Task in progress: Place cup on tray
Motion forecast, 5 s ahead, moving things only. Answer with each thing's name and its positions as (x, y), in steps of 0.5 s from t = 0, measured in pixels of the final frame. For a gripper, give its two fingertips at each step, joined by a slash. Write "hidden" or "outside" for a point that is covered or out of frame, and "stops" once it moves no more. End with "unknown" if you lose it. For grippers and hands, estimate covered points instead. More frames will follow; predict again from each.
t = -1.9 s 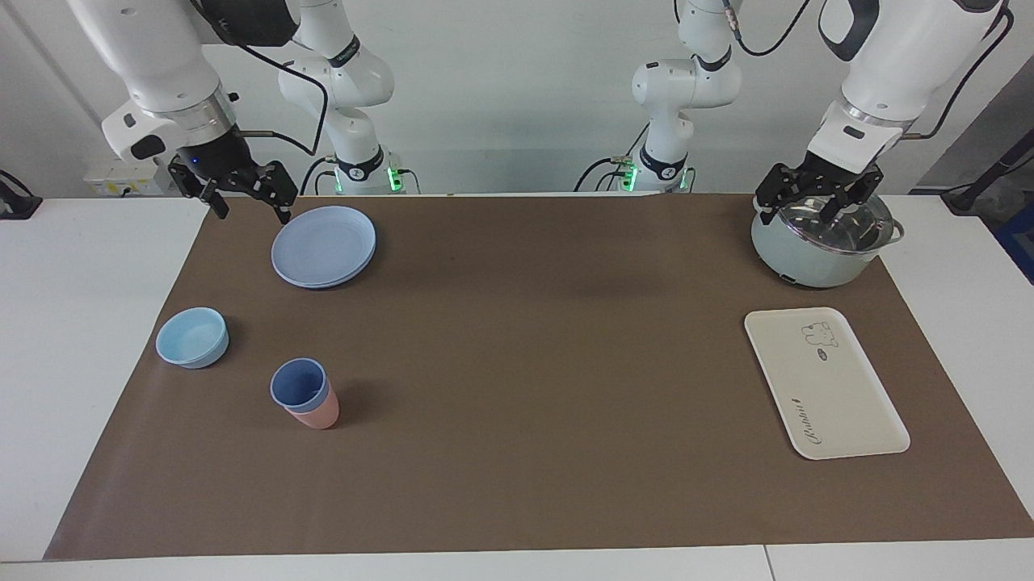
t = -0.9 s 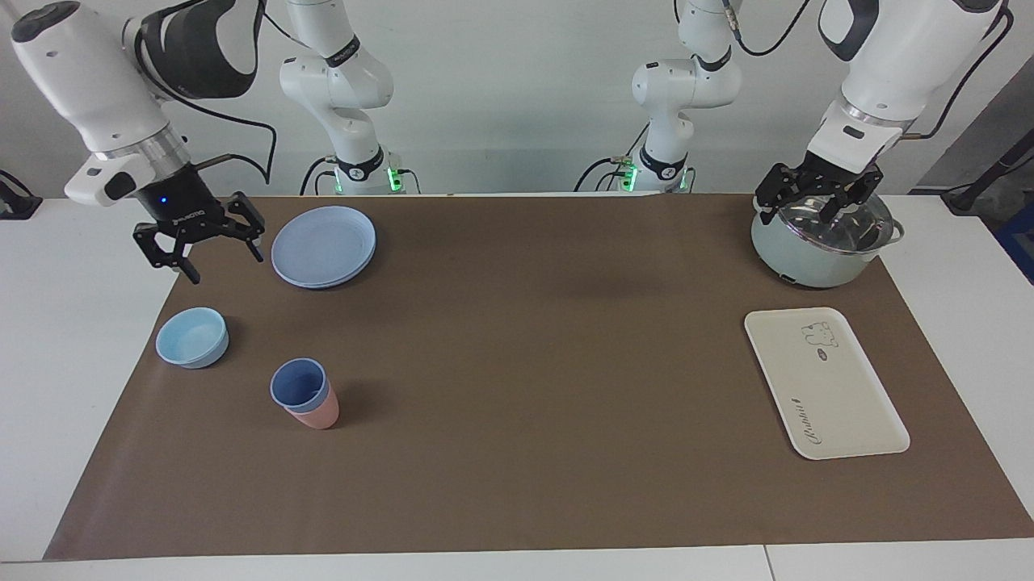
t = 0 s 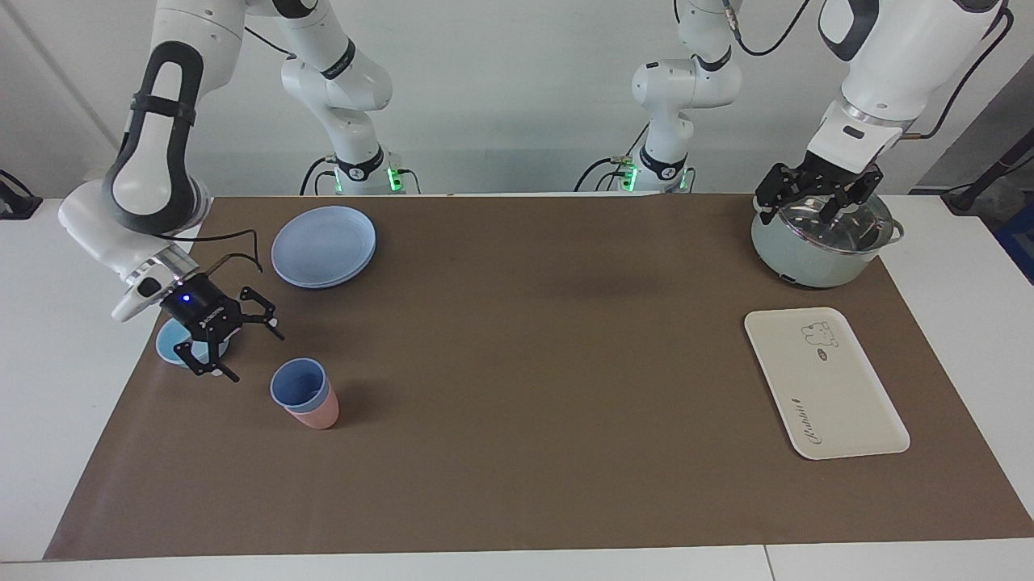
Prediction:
blue cup: (302, 391) (302, 391) (302, 391) (304, 392) (307, 391) (309, 389) (366, 363) (418, 335) (442, 309) (451, 301) (452, 300)
pink cup: (309, 399) (309, 399) (309, 399) (311, 400) (313, 400) (315, 399) (365, 371) (409, 342) (425, 315) (431, 306) (431, 305)
robot's left gripper: (768, 219)/(824, 218) (768, 219)/(824, 218) (768, 219)/(824, 218) (768, 220)/(824, 218) (767, 220)/(822, 218) (758, 231)/(814, 230) (712, 250)/(757, 254) (596, 289)/(625, 296) (511, 310)/(534, 317) (473, 298)/(495, 305) (472, 304)/(489, 309)
robot's right gripper: (241, 380)/(283, 342) (257, 398)/(296, 360) (284, 413)/(323, 375) (288, 419)/(329, 382) (301, 421)/(342, 385) (304, 421)/(340, 390) (357, 386)/(394, 353) (400, 369)/(431, 336) (426, 332)/(455, 302) stops

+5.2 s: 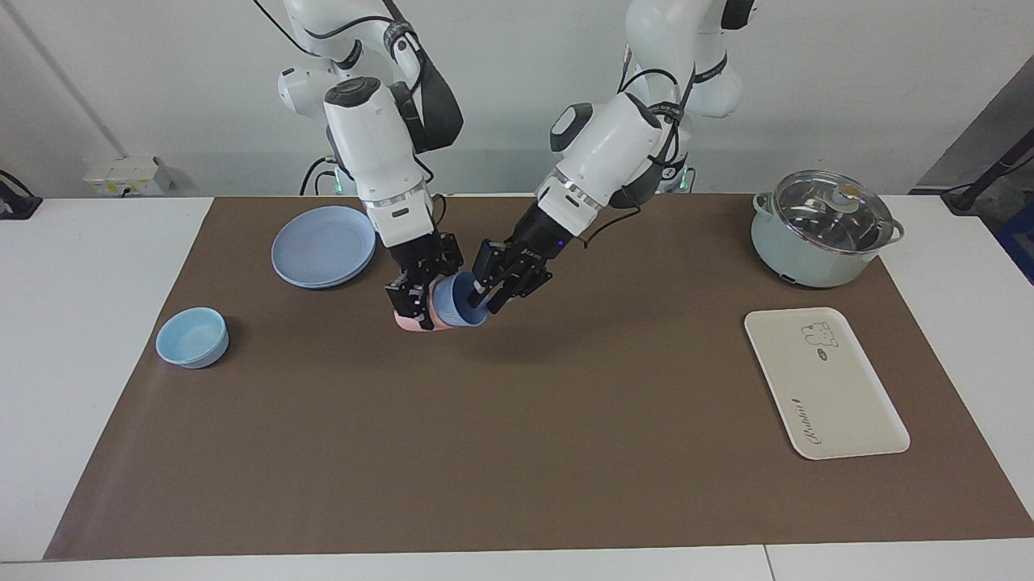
blue cup: (452, 300) (452, 300) (455, 297) (460, 293) (538, 303) (682, 341) (765, 348) (835, 338) (850, 350) (844, 362) (842, 365)
pink cup: (431, 305) (431, 305) (432, 305) (436, 306) (432, 308) (392, 324) (342, 343) (318, 379) (300, 396) (293, 399) (291, 401)
robot's left gripper: (474, 305)/(492, 311) (495, 317)/(517, 322) (459, 293)/(479, 298) (474, 298)/(478, 299) (559, 307)/(561, 308) (708, 341)/(710, 340) (836, 345)/(839, 345) (875, 337)/(877, 336) (872, 351)/(874, 350) (866, 358)/(876, 355) (859, 349)/(896, 341)
robot's right gripper: (430, 328)/(456, 299) (431, 328)/(456, 298) (431, 328)/(457, 298) (432, 327)/(458, 297) (430, 330)/(456, 300) (376, 348)/(414, 318) (315, 386)/(355, 353) (295, 414)/(333, 381) (288, 420)/(324, 388) (283, 419)/(319, 387) (274, 417)/(317, 380)

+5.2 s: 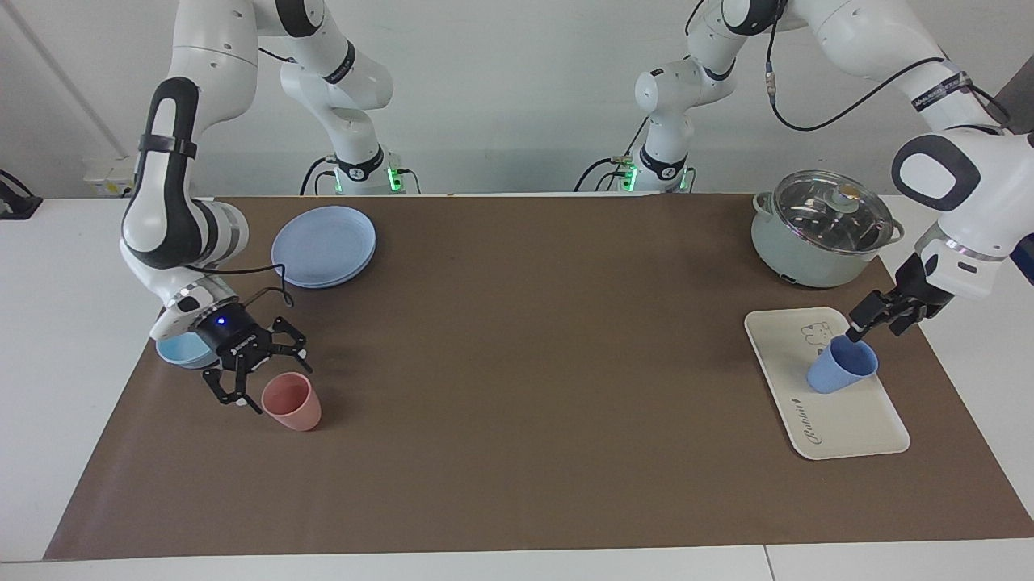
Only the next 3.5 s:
robot's left gripper: (854, 336)/(895, 330) (807, 285)/(861, 285) (789, 245)/(846, 246) (781, 235)/(838, 237) (785, 230)/(841, 230) (780, 244)/(835, 243) (781, 244)/(836, 242) (781, 235)/(836, 232)
robot's right gripper: (264, 412)/(310, 374) (248, 378)/(295, 338) (261, 360)/(313, 327) (277, 318)/(335, 298) (243, 258)/(306, 252) (231, 213)/(291, 212) (227, 210)/(287, 210) (222, 196)/(284, 196)

